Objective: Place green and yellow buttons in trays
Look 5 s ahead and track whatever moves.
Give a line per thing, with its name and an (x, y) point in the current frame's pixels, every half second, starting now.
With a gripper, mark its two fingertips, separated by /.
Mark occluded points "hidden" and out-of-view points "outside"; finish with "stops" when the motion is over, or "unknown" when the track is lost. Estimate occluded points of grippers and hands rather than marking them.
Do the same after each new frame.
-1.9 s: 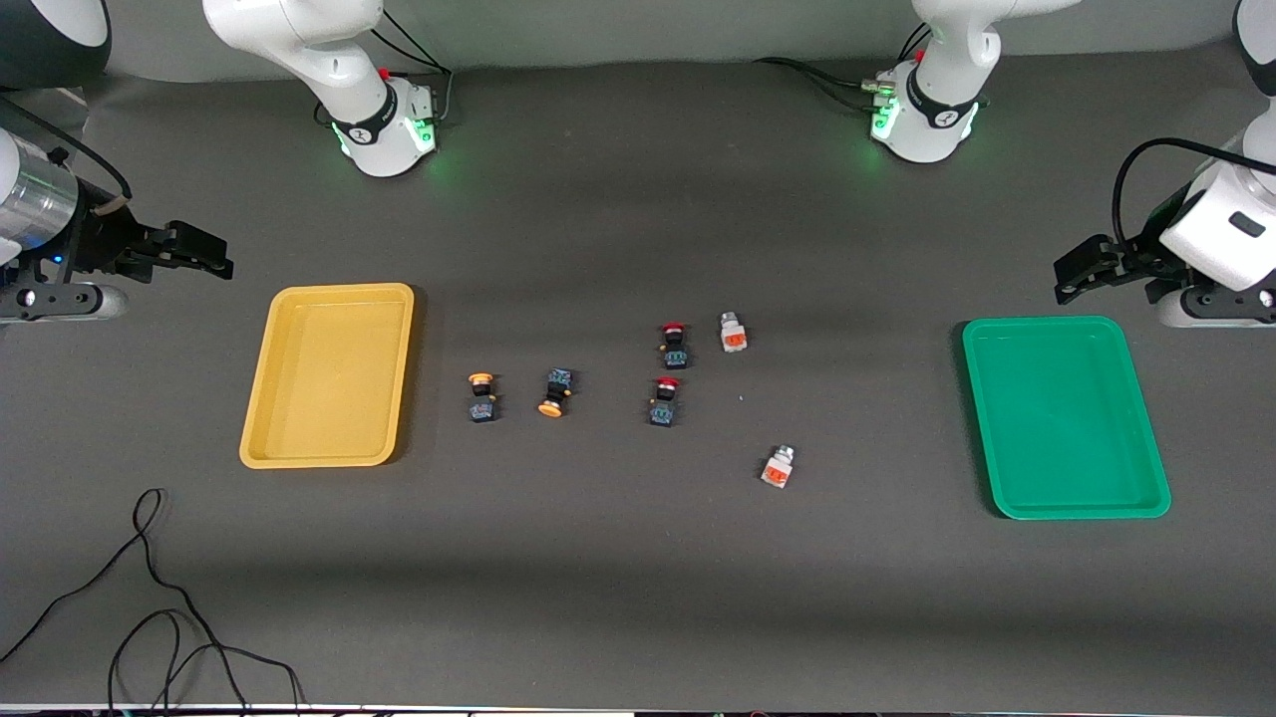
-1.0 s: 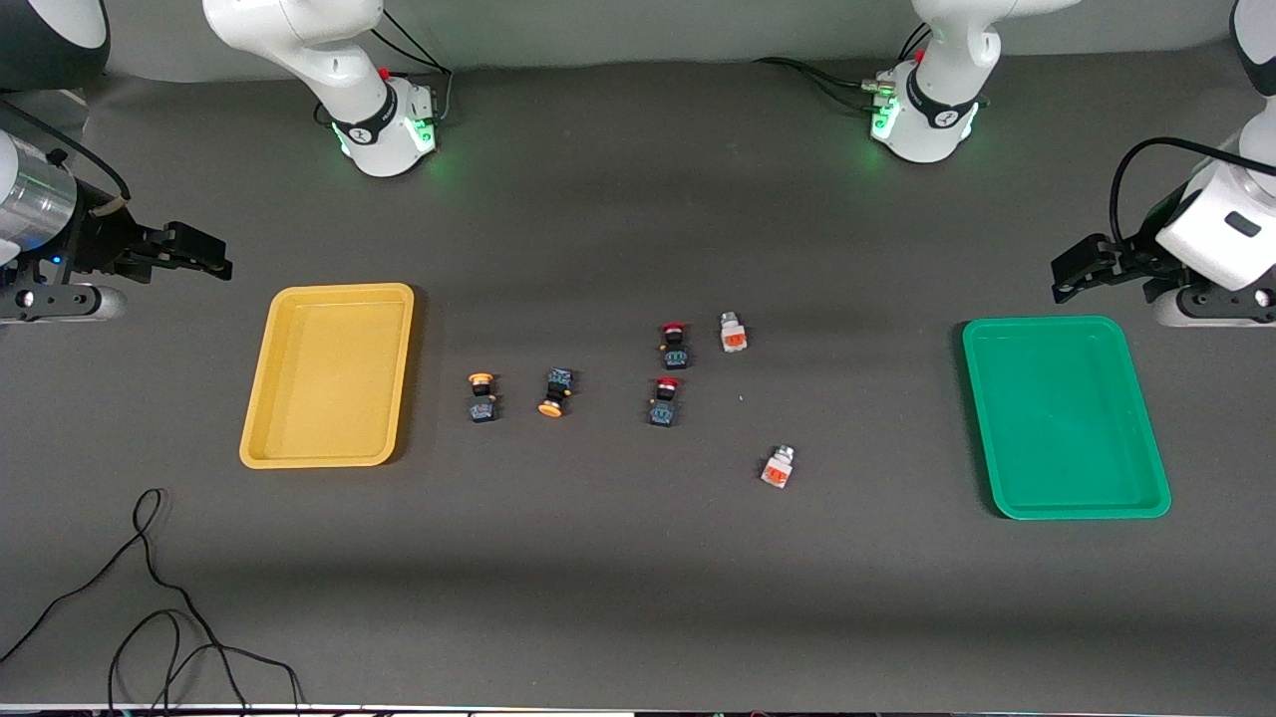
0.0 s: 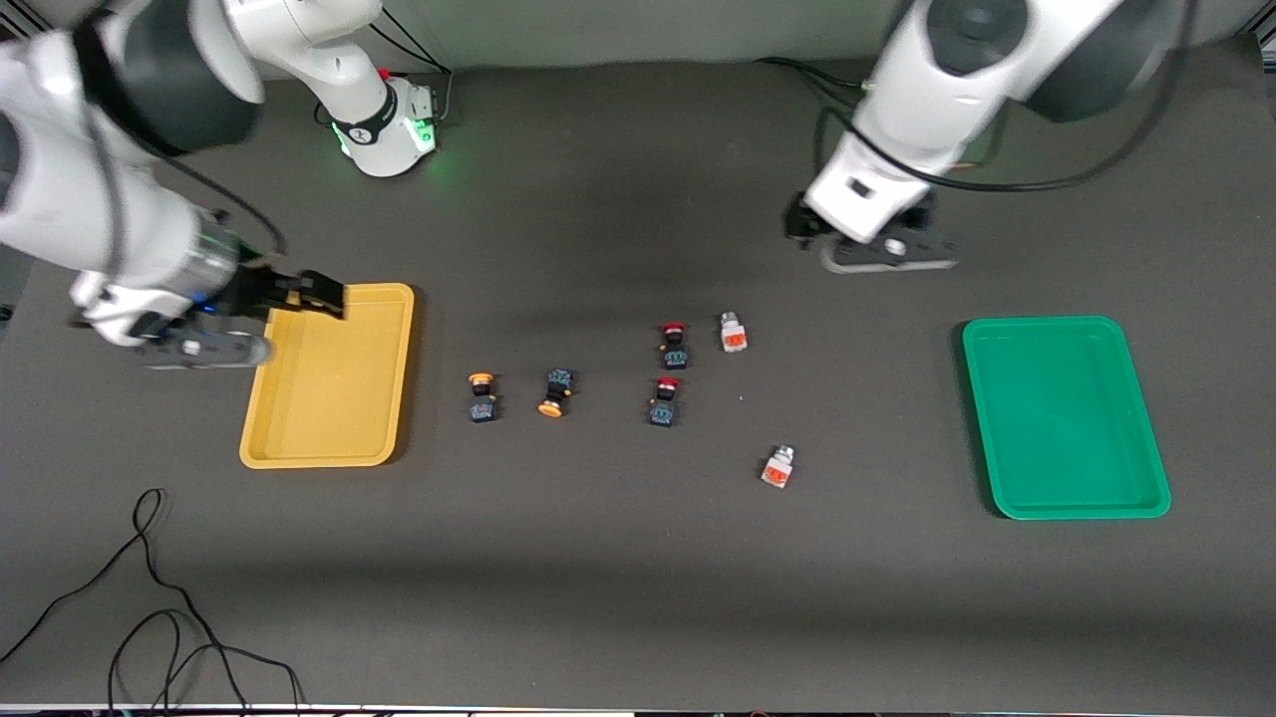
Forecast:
yellow-capped black button: (481, 396) (481, 396) (481, 396) (482, 396) (483, 396) (481, 395) (425, 375) (344, 378) (337, 388) (356, 387) (367, 386)
white and orange button: (732, 333) (732, 333) hidden hidden hidden hidden hidden (891, 305) (1088, 339) (1049, 378) (1025, 400)
robot's left gripper: (800, 242)/(872, 238) (717, 237)/(781, 234) (717, 300)/(772, 291) (713, 326)/(761, 312) (708, 336)/(752, 323) (715, 331)/(730, 327) (730, 302)/(748, 296) (847, 284)/(870, 280) (1069, 323)/(1092, 321) (1034, 380)/(1053, 379) (1000, 388)/(1030, 385)
robot's right gripper: (275, 316)/(345, 314) (367, 358)/(428, 358) (412, 386)/(467, 387) (451, 395)/(503, 394) (457, 406)/(506, 406) (471, 408)/(493, 408) (413, 386)/(438, 387) (331, 390)/(356, 390) (327, 397)/(350, 397) (354, 394)/(378, 394) (332, 389)/(384, 388)

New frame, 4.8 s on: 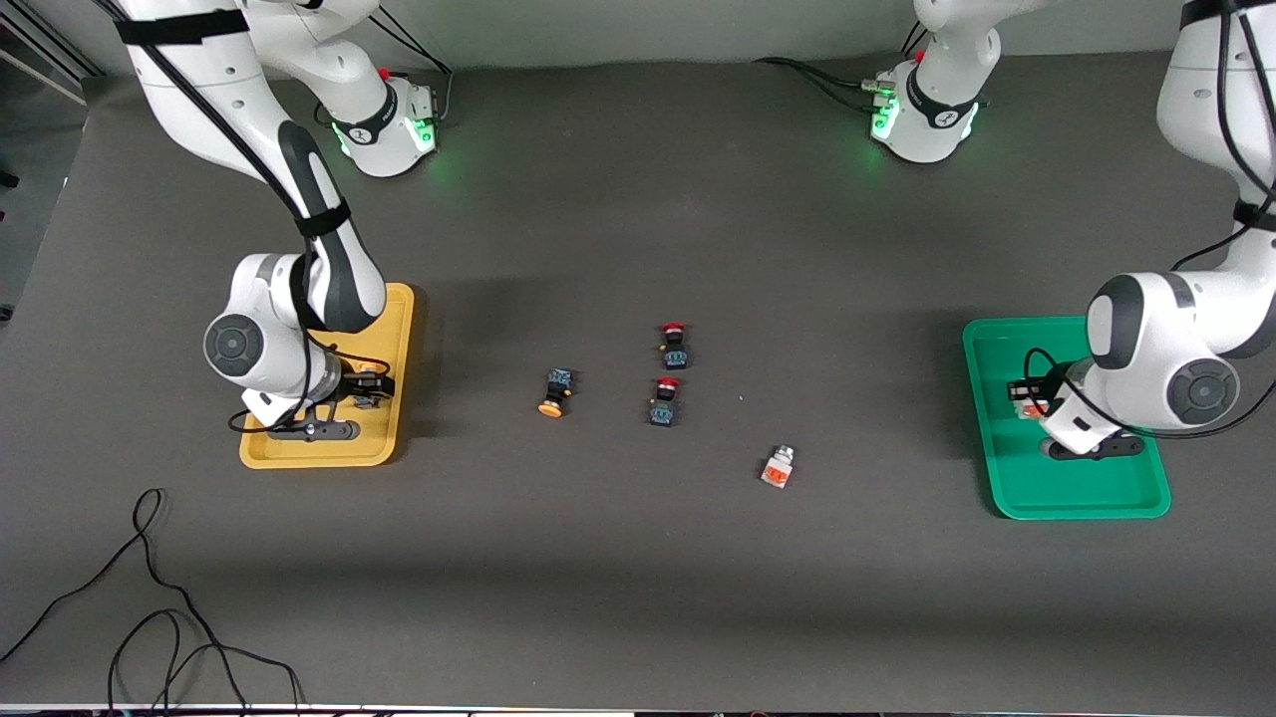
yellow-capped black button: (556, 392) (556, 392) (556, 392) (556, 392) (556, 392) (558, 392) (549, 388) (445, 373) (293, 367) (268, 376) (295, 384)
robot's left gripper: (1013, 386)/(1031, 384) (1002, 395)/(1054, 389) (1101, 382)/(1173, 376) (988, 383)/(1058, 398) (823, 388)/(883, 418) (773, 418)/(825, 450) (759, 436)/(807, 464) (761, 446)/(802, 469) (774, 455)/(789, 464) (798, 466)/(816, 474) (912, 413)/(935, 418)
robot's right gripper: (342, 393)/(384, 394) (321, 388)/(376, 387) (430, 384)/(485, 391) (506, 402)/(557, 415) (525, 404)/(575, 415) (527, 396)/(574, 406) (541, 401)/(559, 404) (446, 381)/(466, 383) (264, 383)/(285, 379) (255, 394)/(274, 389) (309, 398)/(327, 394)

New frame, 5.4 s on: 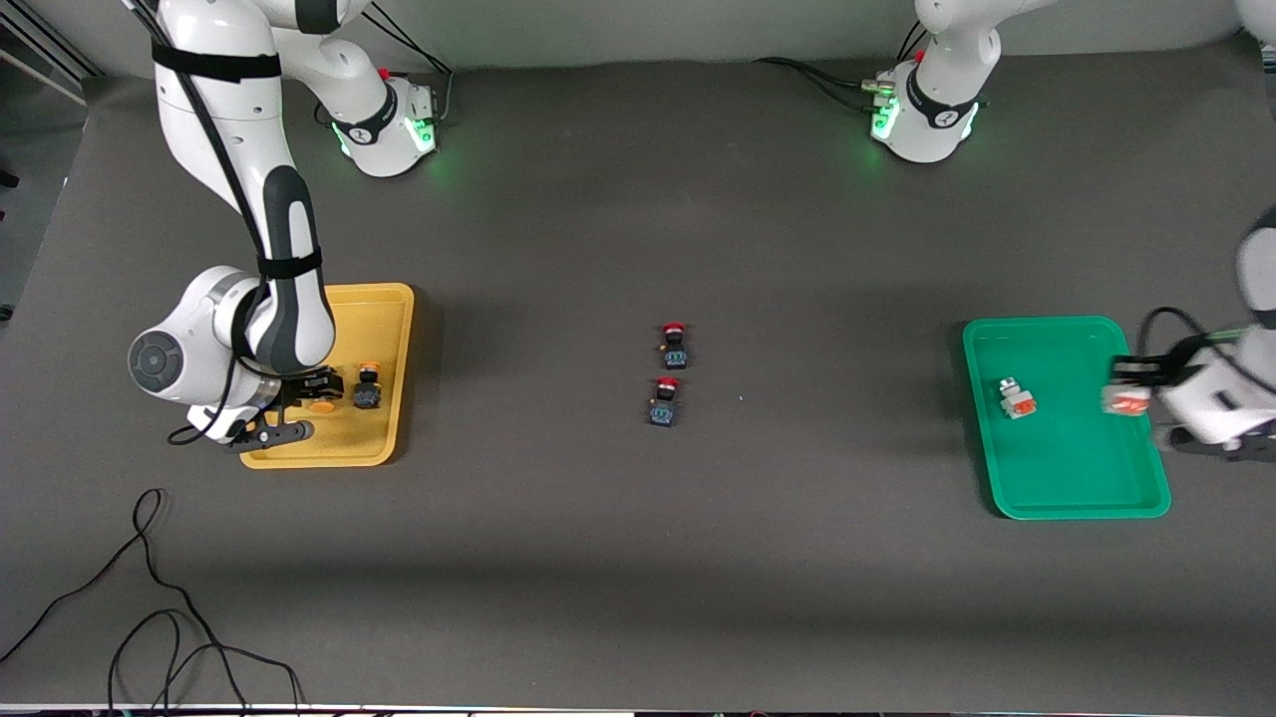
white and orange button: (1126, 396) (1092, 388) (1080, 390) stops
robot's left gripper: (1115, 375)/(1139, 377) (1086, 372)/(1104, 374) (1067, 381)/(1097, 382) (1120, 377)/(1186, 379) (1139, 289)/(1232, 299) (1104, 272)/(1199, 286) (1092, 276)/(1186, 289) (1083, 282)/(1174, 286) (1086, 282)/(1174, 285) stops
robot's right gripper: (299, 400)/(336, 393) (242, 386)/(292, 375) (105, 329)/(166, 317) (57, 306)/(128, 295) (83, 305)/(156, 295) (80, 308)/(148, 298) (89, 290)/(160, 282) (89, 285)/(161, 274) (122, 277)/(196, 263) (128, 304)/(206, 287) (95, 312)/(179, 295)

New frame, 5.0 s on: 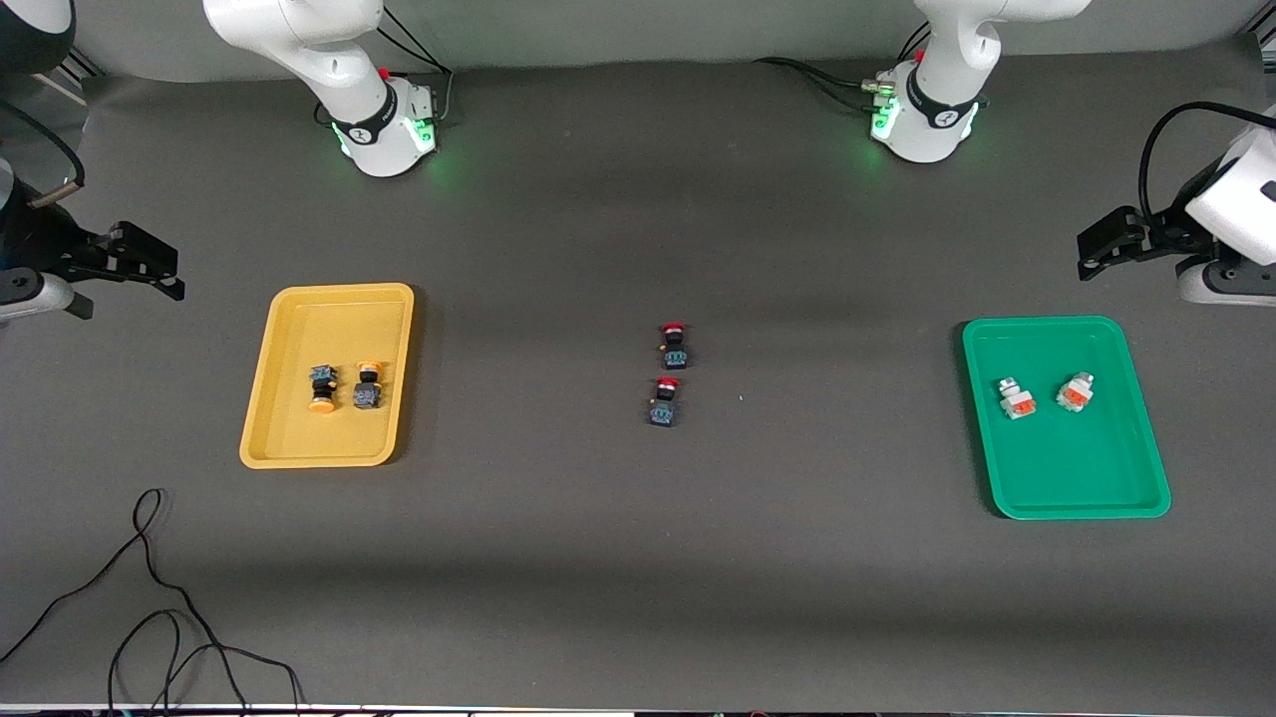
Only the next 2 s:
robot's right gripper: (95, 312)/(179, 295) (115, 319)/(199, 301) (122, 314)/(204, 296) stops

